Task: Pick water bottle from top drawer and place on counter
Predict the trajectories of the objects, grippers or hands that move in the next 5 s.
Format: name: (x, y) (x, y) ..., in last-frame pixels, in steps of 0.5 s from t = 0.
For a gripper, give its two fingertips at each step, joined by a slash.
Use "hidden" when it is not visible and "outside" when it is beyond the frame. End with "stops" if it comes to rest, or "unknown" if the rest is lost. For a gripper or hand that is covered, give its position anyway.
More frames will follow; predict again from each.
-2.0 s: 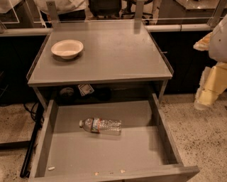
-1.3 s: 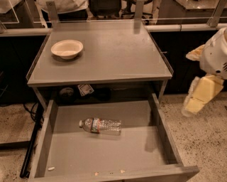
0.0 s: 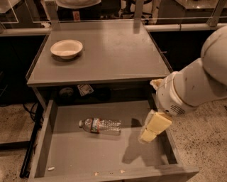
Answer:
robot gripper with yellow fingers: (142, 141)/(151, 82) (129, 149)/(139, 94) (116, 157)/(126, 106) (112, 152)/(122, 104) (108, 148)/(118, 103) (106, 145)/(115, 102) (105, 145)/(115, 104) (104, 148)/(115, 108) (104, 149)/(115, 111) (104, 141)/(112, 117) (105, 138)/(111, 120)

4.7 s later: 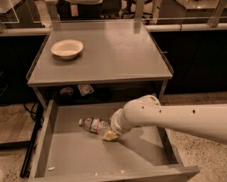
clear plastic water bottle: (100, 127) (100, 126) (100, 126) (103, 120) (107, 114) (113, 105) (117, 90) (117, 89) (112, 77) (106, 59) (103, 54)
robot gripper with yellow fingers: (105, 139)/(111, 119) (105, 137)/(110, 120) (105, 136)/(110, 121) (108, 130)/(113, 114) (115, 125)/(120, 108) (122, 117)/(127, 98) (129, 104)/(135, 84) (129, 103)/(135, 82) (126, 90)/(130, 69) (119, 71)/(122, 50) (114, 64)/(116, 46)

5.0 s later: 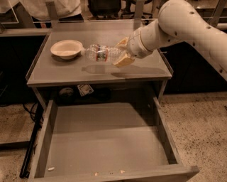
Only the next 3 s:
clear plastic water bottle: (103, 54) (102, 53) (98, 52) (98, 53) (99, 54) stops
robot gripper with yellow fingers: (114, 64)/(116, 46) (113, 64)/(115, 46) (109, 62)/(111, 44) (109, 62)/(110, 45) (110, 63)/(112, 46) (110, 64)/(112, 46) (110, 65)/(112, 45)

